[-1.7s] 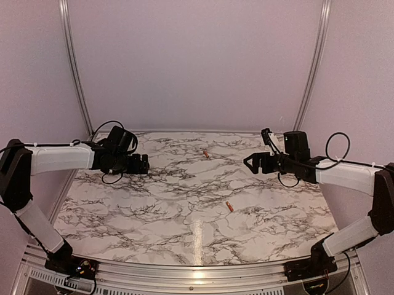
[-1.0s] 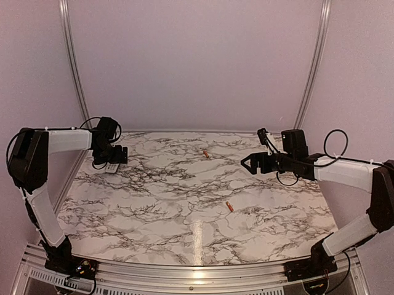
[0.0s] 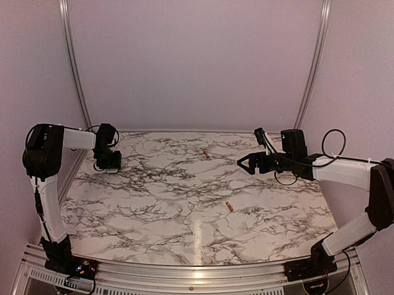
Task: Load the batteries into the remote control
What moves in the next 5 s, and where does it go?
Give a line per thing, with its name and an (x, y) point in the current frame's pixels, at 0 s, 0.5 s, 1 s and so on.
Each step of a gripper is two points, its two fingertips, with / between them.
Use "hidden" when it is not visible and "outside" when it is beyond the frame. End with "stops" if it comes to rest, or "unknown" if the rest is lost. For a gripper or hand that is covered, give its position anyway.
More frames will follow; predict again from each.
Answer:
white and grey remote control: (113, 165) (151, 162) (181, 165) (204, 171) (207, 172) (208, 174) (208, 181) (208, 182) (208, 180) (207, 172) (205, 162)
robot's left gripper: (109, 167)/(119, 166) (134, 169)/(144, 170) (173, 170)/(183, 177) (192, 174)/(202, 185) (194, 173)/(203, 185) (179, 162)/(199, 186) (193, 174)/(203, 199) (197, 183)/(199, 195) (197, 182)/(198, 188) (201, 180)/(203, 187) (192, 160)/(196, 166)
robot's right gripper: (237, 163)/(252, 160) (236, 163)/(248, 161) (226, 159)/(234, 161) (209, 163)/(216, 166) (209, 163)/(211, 164) (209, 161)/(210, 163) (214, 171)/(216, 174) (216, 172)/(217, 175) (215, 171)/(216, 176) (230, 134)/(233, 146) (246, 128)/(247, 126)

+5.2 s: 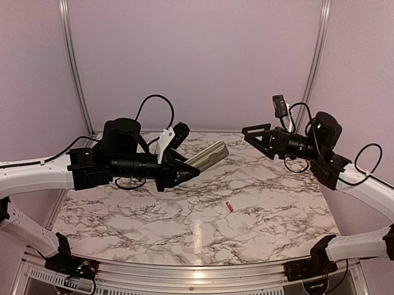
white and grey remote control: (204, 159) (206, 167) (209, 169) (211, 173) (213, 174) (218, 175) (215, 177) (214, 176) stops
grey battery cover: (197, 164) (199, 172) (201, 173) (204, 176) (206, 177) (210, 176) (207, 178) stops
robot's left gripper: (196, 167)/(198, 172) (198, 173)/(199, 177) (203, 174)/(203, 178) (204, 179)/(204, 182) (198, 168)/(200, 176) (175, 168)/(185, 170) (173, 173)/(184, 174) (177, 181)/(189, 183) (181, 176)/(192, 177) stops
robot's right gripper: (245, 137)/(243, 132) (231, 153)/(224, 144) (224, 168)/(218, 163) (221, 169)/(219, 167) (220, 169)/(218, 168) (226, 170)/(226, 171) (221, 170)/(222, 171) (220, 170)/(221, 171) stops

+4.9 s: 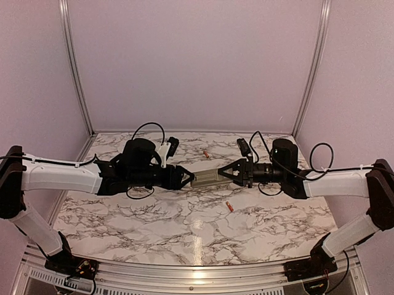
white and grey remote control: (212, 178) (212, 178) (212, 187) (208, 192) (205, 190) (202, 177) (201, 162) (202, 162) (204, 166) (208, 177) (208, 189)
grey battery cover: (204, 178) (204, 179) (205, 189) (202, 195) (200, 194) (198, 183) (199, 169) (200, 169) (201, 173) (206, 185) (207, 197)
robot's left gripper: (183, 175)/(194, 177) (188, 175)/(199, 178) (187, 177)/(197, 186) (194, 196)/(197, 203) (199, 202)/(199, 205) (199, 189)/(200, 191) (200, 173)/(201, 175) (201, 171)/(202, 172) (204, 176)/(204, 177) (187, 165)/(196, 174) (185, 183)/(192, 205)
robot's right gripper: (218, 171)/(219, 174) (219, 172)/(219, 175) (218, 180)/(219, 181) (214, 185)/(213, 185) (213, 187)/(211, 186) (217, 167)/(214, 167) (211, 156)/(207, 157) (207, 146)/(204, 148) (204, 147)/(203, 147) (205, 156)/(204, 158) (206, 178)/(206, 180)

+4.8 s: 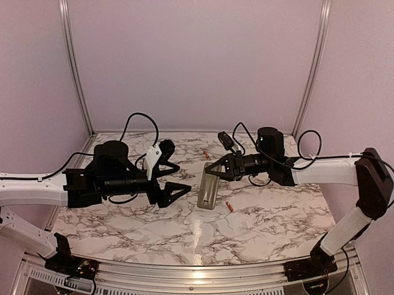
white and grey remote control: (209, 186) (207, 195) (205, 203) (204, 203) (204, 203) (204, 204) (203, 206) stops
grey battery cover: (207, 194) (206, 202) (204, 210) hidden hidden hidden hidden (201, 214) hidden hidden hidden
robot's left gripper: (179, 169)/(190, 189) (194, 195)/(196, 212) (200, 206)/(200, 220) (202, 209)/(202, 220) (202, 208)/(202, 219) (201, 207)/(201, 217) (196, 197)/(197, 208) (201, 207)/(200, 222) (202, 208)/(201, 223) (203, 206)/(202, 220) (201, 201)/(200, 217)
robot's right gripper: (207, 170)/(207, 172) (204, 186)/(205, 188) (200, 189)/(201, 191) (199, 189)/(200, 191) (199, 190)/(199, 192) (199, 189)/(199, 191) (198, 192)/(198, 195) stops

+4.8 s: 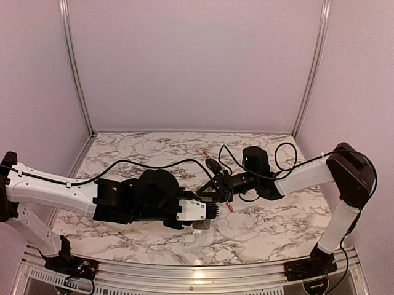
robot's left gripper: (200, 200)/(200, 214) (203, 207)/(201, 224) (204, 209)/(202, 224) (202, 206)/(200, 221) (200, 193)/(200, 210) (203, 206)/(201, 226) (204, 210)/(201, 228) (204, 209)/(201, 226) (202, 209)/(200, 226) (201, 208)/(199, 224) (200, 199)/(198, 215)

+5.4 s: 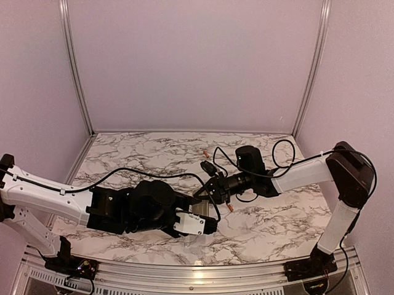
white and grey remote control: (199, 210) (201, 211) (201, 211) (201, 210) (200, 207) (199, 205) (202, 204) (207, 202) (213, 195) (240, 177) (250, 184)
grey battery cover: (198, 216) (199, 218) (199, 217) (199, 217) (199, 214) (198, 212) (199, 205) (201, 205) hidden (191, 197) (191, 197)
robot's left gripper: (200, 201)/(197, 220) (201, 208)/(198, 227) (204, 208)/(200, 227) (204, 208)/(201, 226) (202, 204)/(199, 221) (200, 201)/(198, 218) (198, 190)/(198, 208) (195, 198)/(193, 214) (185, 185)/(186, 204) (185, 137)/(205, 158) (196, 139)/(216, 146)
robot's right gripper: (195, 197)/(196, 199) (195, 198)/(196, 201) (195, 198)/(196, 200) (195, 197)/(196, 199) (195, 193)/(196, 195) (194, 191)/(195, 194) (197, 194)/(198, 196) (203, 187)/(204, 190) (209, 182)/(210, 185) (240, 161)/(241, 163) (250, 171)/(251, 173)

